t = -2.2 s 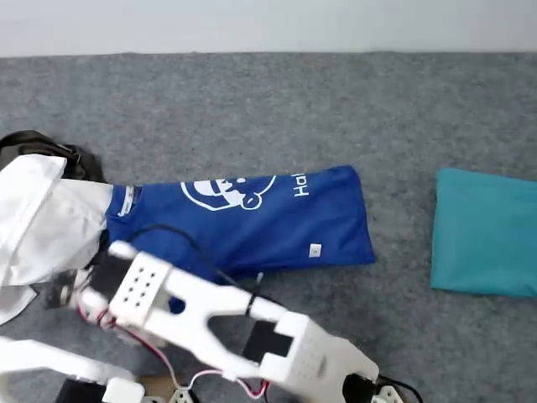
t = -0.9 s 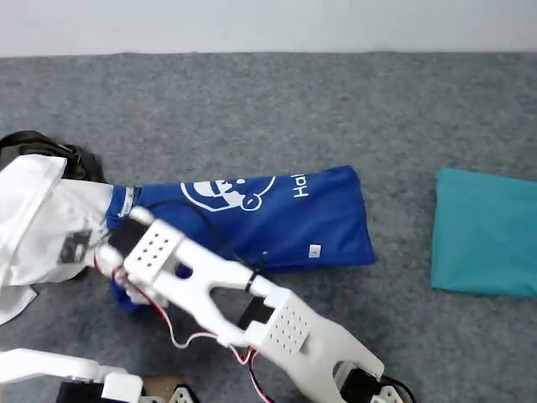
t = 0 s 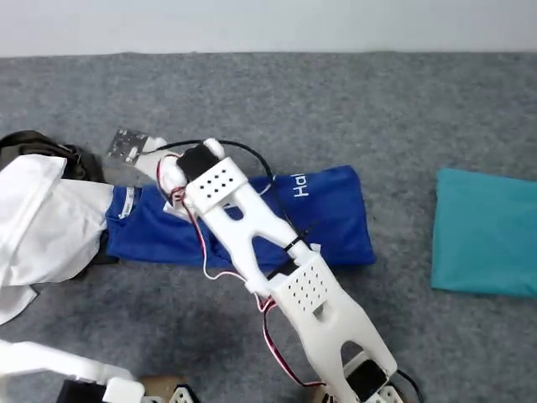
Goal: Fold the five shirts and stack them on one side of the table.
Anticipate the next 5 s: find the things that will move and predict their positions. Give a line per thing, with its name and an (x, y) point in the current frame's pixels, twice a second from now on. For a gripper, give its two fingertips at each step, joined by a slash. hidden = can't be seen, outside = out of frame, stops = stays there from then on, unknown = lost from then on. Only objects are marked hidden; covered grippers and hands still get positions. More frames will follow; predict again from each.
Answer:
blue printed shirt: (242, 220) (242, 220) (244, 220) (244, 221) (244, 221) (258, 221) (280, 222) (302, 223) (297, 223) (260, 223) (244, 220)
right gripper: (183, 209)/(188, 203) (174, 213)/(181, 206) (197, 208)/(212, 196) (233, 194)/(254, 183) (296, 205)/(324, 198) (339, 208)/(364, 205) (368, 206)/(385, 206) (398, 205)/(406, 207) (350, 194)/(358, 194) (261, 200)/(268, 196) (223, 203)/(229, 198)

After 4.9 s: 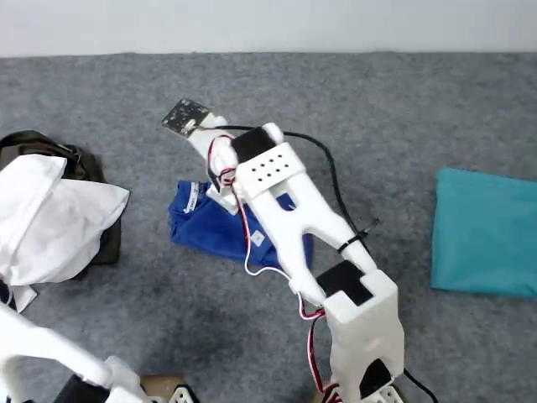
blue printed shirt: (245, 221) (240, 219) (239, 218) (239, 218) (239, 219) (239, 220) (239, 221) (239, 221) (237, 220) (234, 220) (231, 219)
right gripper: (228, 202)/(235, 197) (209, 203)/(217, 196) (226, 192)/(241, 183) (236, 220)/(255, 209) (205, 238)/(224, 223) (174, 256)/(193, 236) (163, 241)/(181, 222) (176, 256)/(188, 243) (182, 250)/(188, 243) (180, 235)/(192, 223) (177, 219)/(196, 203)

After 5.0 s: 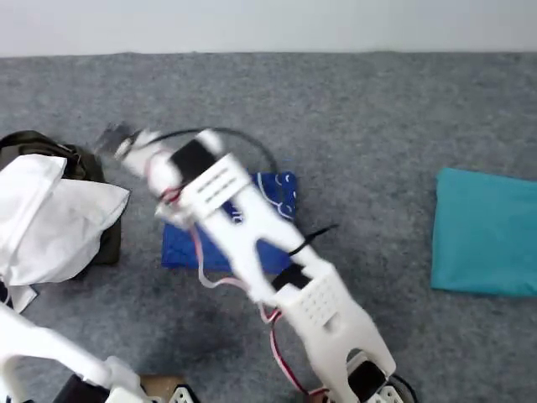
blue printed shirt: (231, 219) (232, 219) (234, 220) (234, 219) (233, 217) (232, 216) (255, 210) (279, 205) (288, 202) stops
right gripper: (177, 219)/(196, 203) (237, 185)/(257, 175) (258, 185)/(277, 176) (261, 199)/(277, 192) (264, 213)/(276, 208) (267, 228)/(276, 224) (292, 205)/(297, 200) (316, 183)/(319, 175) (319, 168)/(330, 157) (308, 188)/(328, 177) (298, 228)/(323, 218)

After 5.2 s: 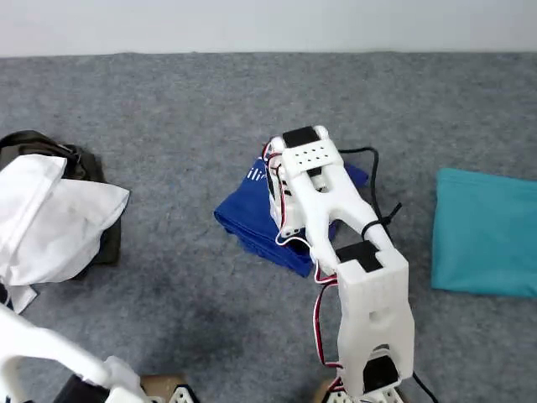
blue printed shirt: (288, 203) (289, 204) (289, 204) (289, 204) (289, 205) (288, 204) (354, 218) (428, 228) (463, 224) (477, 223) (485, 226)
right gripper: (294, 243)/(321, 235) (302, 269)/(330, 257) (287, 228)/(315, 220) (281, 189)/(316, 197) (295, 196)/(314, 201) (303, 200)/(310, 203) (347, 201)/(356, 201) (423, 210)/(431, 211) (467, 211)/(475, 212) (492, 208)/(501, 209) (510, 203)/(518, 204)

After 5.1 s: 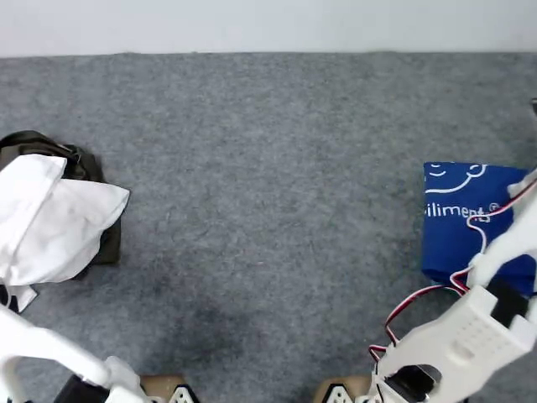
left gripper: outside outside outside outside outside (81, 244)/(35, 234) (67, 238)/(51, 233) (99, 202)/(88, 199) (138, 196)/(125, 192) (70, 251)/(39, 240) (39, 303)/(6, 285)
right gripper: (514, 202)/(522, 203) (500, 253)/(519, 250) (498, 238)/(519, 237) (474, 241)/(495, 241) (449, 244)/(471, 245) (425, 247)/(447, 249) (422, 257)/(443, 260) stops

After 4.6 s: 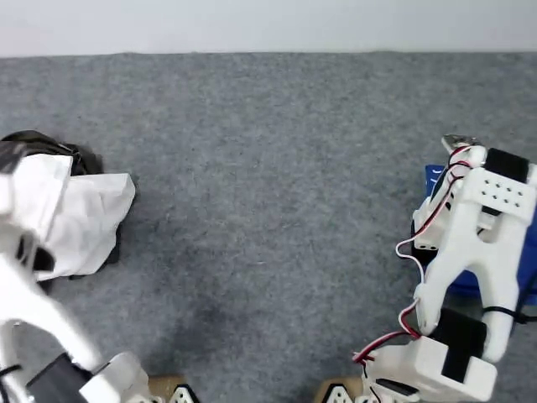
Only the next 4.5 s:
white printed shirt: (48, 228) (48, 228) (65, 225) (83, 221) (104, 219) (142, 223) (180, 228) (210, 231) (211, 230) (216, 228)
left gripper: (51, 264)/(15, 252) (36, 312)/(3, 294) (69, 293)/(45, 279) (103, 273)/(87, 265) (131, 256)/(122, 252) (141, 250)/(132, 247) (151, 245)/(142, 241) (159, 240)/(150, 237) stops
right gripper: (421, 259)/(442, 263) (421, 259)/(442, 263) (421, 259)/(442, 263) (421, 259)/(442, 263) (414, 258)/(435, 261) (377, 253)/(400, 251) (341, 247)/(364, 242) (307, 242)/(329, 234) (292, 235)/(306, 229) (309, 207)/(318, 203)

